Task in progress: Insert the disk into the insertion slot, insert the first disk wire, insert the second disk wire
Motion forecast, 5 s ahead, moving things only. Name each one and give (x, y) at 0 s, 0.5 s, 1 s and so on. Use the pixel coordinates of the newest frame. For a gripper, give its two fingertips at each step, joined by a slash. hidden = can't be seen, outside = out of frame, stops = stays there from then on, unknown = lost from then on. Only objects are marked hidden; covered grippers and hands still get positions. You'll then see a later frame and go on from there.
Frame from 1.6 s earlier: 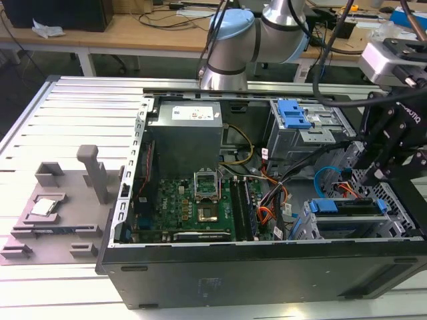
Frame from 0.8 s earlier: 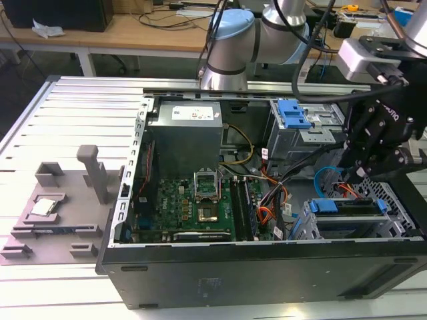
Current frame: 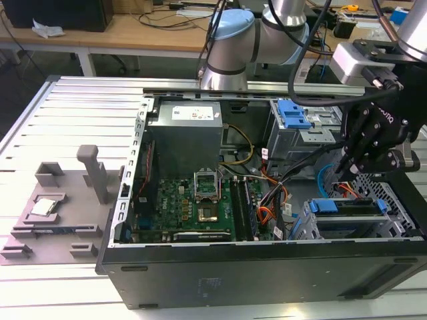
gripper: (338, 169)/(344, 179) (340, 172)/(342, 176) (340, 172)/(342, 176) (345, 173)/(347, 176) (346, 175)/(347, 179) (347, 179)/(349, 182) (347, 181)/(349, 184) (346, 183)/(347, 187) (345, 184)/(347, 188) stops

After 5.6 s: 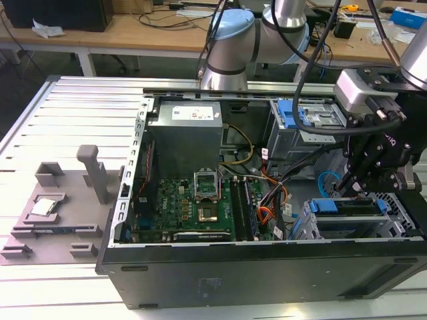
gripper: (343, 188)/(344, 192) (343, 192)/(345, 195) (345, 193)/(347, 197) (346, 194)/(348, 198) (347, 196)/(348, 200) (346, 199)/(348, 202) (345, 200)/(347, 203) (344, 197)/(348, 205) (350, 190)/(354, 198) (353, 186)/(357, 194) (353, 184)/(358, 192)

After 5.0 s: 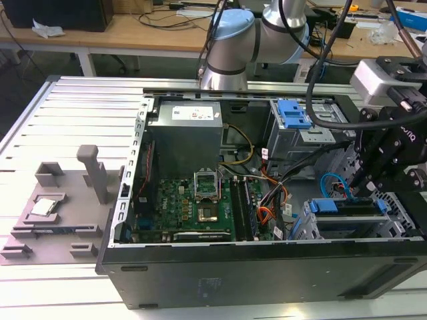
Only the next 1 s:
gripper: (353, 184)/(358, 192) (356, 186)/(357, 186) (360, 181)/(360, 182)

